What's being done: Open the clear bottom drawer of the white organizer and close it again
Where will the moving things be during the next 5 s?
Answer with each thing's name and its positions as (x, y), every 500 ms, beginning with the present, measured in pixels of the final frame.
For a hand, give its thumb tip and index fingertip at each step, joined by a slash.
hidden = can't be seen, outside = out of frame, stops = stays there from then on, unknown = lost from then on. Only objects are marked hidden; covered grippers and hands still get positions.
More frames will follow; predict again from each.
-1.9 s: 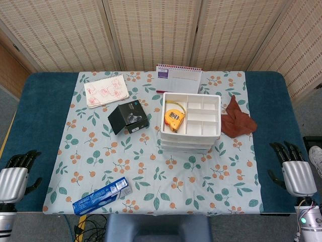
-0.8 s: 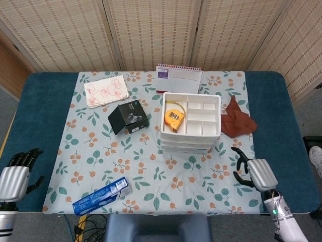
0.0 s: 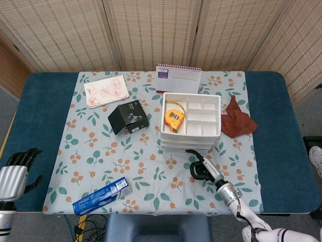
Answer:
clear plastic drawer: (187, 137) (187, 137) (187, 137) (186, 137) (186, 138) (186, 138) (186, 138) (186, 138) (186, 138) (186, 148) (186, 155)
left robot hand: (42, 175)/(42, 151) (41, 175)/(41, 151) (41, 175)/(41, 151) (42, 176)/(42, 151) (43, 176)/(43, 152) (45, 176)/(46, 151) (46, 176)/(47, 151) stops
right robot hand: (194, 173)/(186, 151) (187, 167)/(179, 146) (186, 165)/(178, 146) (185, 167)/(177, 148) (185, 170)/(176, 154) (188, 171)/(178, 156) (199, 165)/(190, 148) (204, 162)/(196, 146) (203, 162)/(195, 147) (205, 172)/(196, 160) (206, 179)/(197, 169)

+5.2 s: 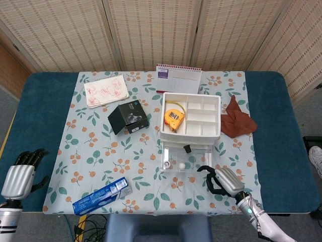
small black cap: (187, 149) (189, 150) (188, 151) (188, 151) (188, 151) (191, 152) hidden (205, 158) (205, 159) (204, 162) (202, 165)
right robot hand: (207, 180)/(198, 170) (208, 178)/(195, 167) (207, 170)/(190, 157) (204, 166)/(187, 152) (200, 165)/(187, 151) (199, 163)/(188, 151) (202, 166)/(190, 154) (206, 162)/(197, 150) (208, 163)/(202, 153) (207, 167)/(200, 158) (205, 170)/(198, 162)

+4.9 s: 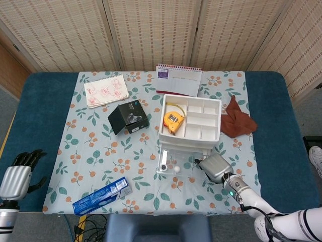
right robot hand: (204, 170)/(196, 162) (208, 169)/(201, 160) (209, 169)/(201, 160) (205, 171)/(196, 163) (211, 173)/(201, 165) (209, 172)/(200, 164) (204, 169)/(196, 160) (207, 167)/(199, 158) (211, 169)/(204, 161) (211, 170)/(204, 162) (208, 170)/(201, 162)

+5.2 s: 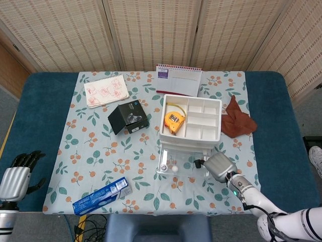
small black cap: (198, 164) (191, 167) (188, 170) (188, 170) hidden hidden (188, 170) stops
right robot hand: (207, 170)/(200, 162) (203, 171)/(195, 162) (203, 171)/(194, 162) (189, 167)/(176, 156) (177, 169)/(162, 156) (179, 177)/(161, 153) (185, 172)/(167, 154) (185, 172)/(172, 160) (186, 172)/(175, 162) (188, 172)/(178, 162) (188, 172)/(179, 162)

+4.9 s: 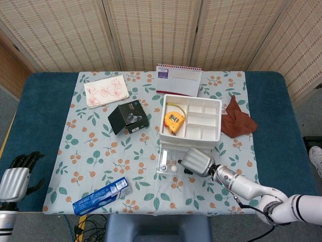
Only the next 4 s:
small black cap: (188, 170) (188, 170) (188, 170) (186, 170) (188, 165) (208, 161) (225, 170) (215, 175) (212, 178)
left robot hand: (44, 179)/(44, 155) (46, 178)/(46, 155) (46, 178)/(47, 155) (47, 179)/(47, 155) (48, 178)/(48, 154) (51, 176)/(52, 152) (52, 176)/(53, 153) (49, 178)/(50, 154) (48, 178)/(49, 154)
right robot hand: (188, 172)/(179, 162) (188, 172)/(179, 163) (187, 172)/(178, 163) (185, 171)/(177, 164) (186, 166)/(180, 159) (207, 162)/(205, 153) (224, 170)/(222, 161) (217, 175)/(213, 163) (219, 178)/(210, 161)

